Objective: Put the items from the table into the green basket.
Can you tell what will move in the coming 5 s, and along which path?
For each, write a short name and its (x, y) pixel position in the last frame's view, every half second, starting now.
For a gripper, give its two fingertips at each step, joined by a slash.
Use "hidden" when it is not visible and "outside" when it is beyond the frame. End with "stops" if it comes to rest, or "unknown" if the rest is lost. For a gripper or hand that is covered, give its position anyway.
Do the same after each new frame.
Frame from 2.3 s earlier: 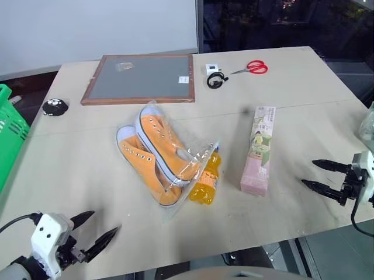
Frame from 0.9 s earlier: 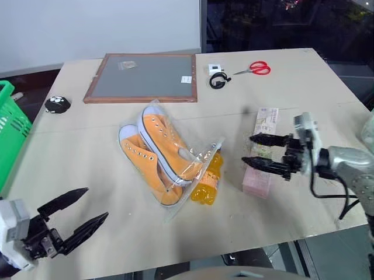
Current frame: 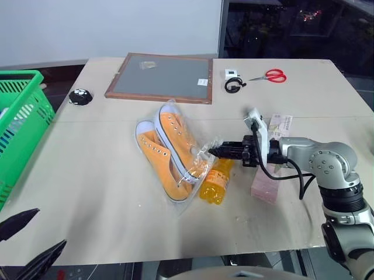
orange sneakers in clear plastic bag: (173, 153) (172, 151) (206, 106) (270, 77) (327, 92) (323, 115) (320, 116) (315, 115) (299, 111) (288, 108) (297, 107)
orange soda bottle: (217, 176) (217, 176) (217, 176) (212, 177) (206, 177) (202, 177) (204, 176) (205, 176) (198, 177) (193, 178) hidden
long pink box: (272, 159) (271, 159) (271, 159) (266, 157) (259, 154) (251, 154) (251, 153) (248, 152) (238, 151) (231, 150) (237, 150)
left gripper: (40, 209)/(67, 240) (39, 203)/(66, 234) (53, 168)/(80, 195) (91, 137)/(113, 163) (128, 117)/(146, 141) (141, 132)/(158, 156) (183, 156)/(200, 174) (193, 166)/(214, 174) (190, 172)/(213, 176) (184, 174)/(207, 177) outside
right gripper: (213, 146)/(208, 151) (206, 133)/(205, 135) (224, 47)/(223, 49) outside outside outside (300, 148)/(289, 166) (304, 163)/(296, 189) (308, 156)/(302, 188) (309, 140)/(302, 173) (293, 126)/(288, 160)

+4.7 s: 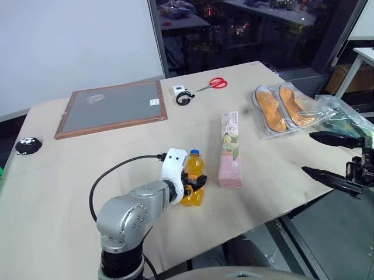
orange sneakers in clear plastic bag: (286, 107) (304, 106) (322, 105) (324, 113) (324, 123) (323, 126) (313, 124) (297, 115) (298, 114) stops
long pink box: (230, 149) (242, 151) (254, 152) (255, 154) (255, 156) (254, 158) (249, 157) (236, 153) (235, 152) (226, 152) (217, 153)
left gripper: (183, 174)/(206, 177) outside outside outside outside outside (68, 113)/(95, 115) (157, 117)/(177, 132) (129, 136)/(146, 160) (129, 145)/(147, 168) (134, 143)/(152, 164)
right gripper: (309, 134)/(301, 168) (283, 121)/(280, 154) (258, 107)/(259, 140) (239, 100)/(240, 132) (231, 96)/(228, 128) (232, 96)/(227, 127) (259, 104)/(248, 130) (265, 126)/(248, 141) (241, 144)/(222, 149) (233, 141)/(221, 144) (228, 143)/(216, 148)

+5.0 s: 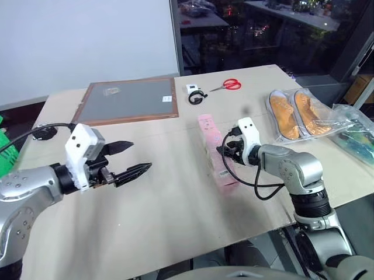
orange sneakers in clear plastic bag: (300, 114) (301, 115) (301, 116) (300, 116) (299, 116) (306, 113) (308, 116) stops
long pink box: (217, 153) (219, 154) (218, 155) (216, 155) (208, 153) (186, 122) (160, 101) (178, 119) hidden hidden hidden
left gripper: (134, 143)/(152, 164) (129, 146)/(149, 166) (128, 148)/(147, 168) (126, 150)/(146, 170) (126, 149)/(146, 169) (149, 142)/(166, 159) (161, 112)/(181, 118) (164, 102)/(179, 103) outside outside outside
right gripper: (228, 143)/(216, 148) (230, 146)/(214, 155) (228, 152)/(213, 161) (227, 156)/(213, 164) (223, 155)/(209, 163) (207, 131)/(193, 141) (195, 130)/(175, 141) (193, 135)/(176, 158) (206, 122)/(197, 149) (219, 109)/(219, 140) (226, 103)/(230, 136)

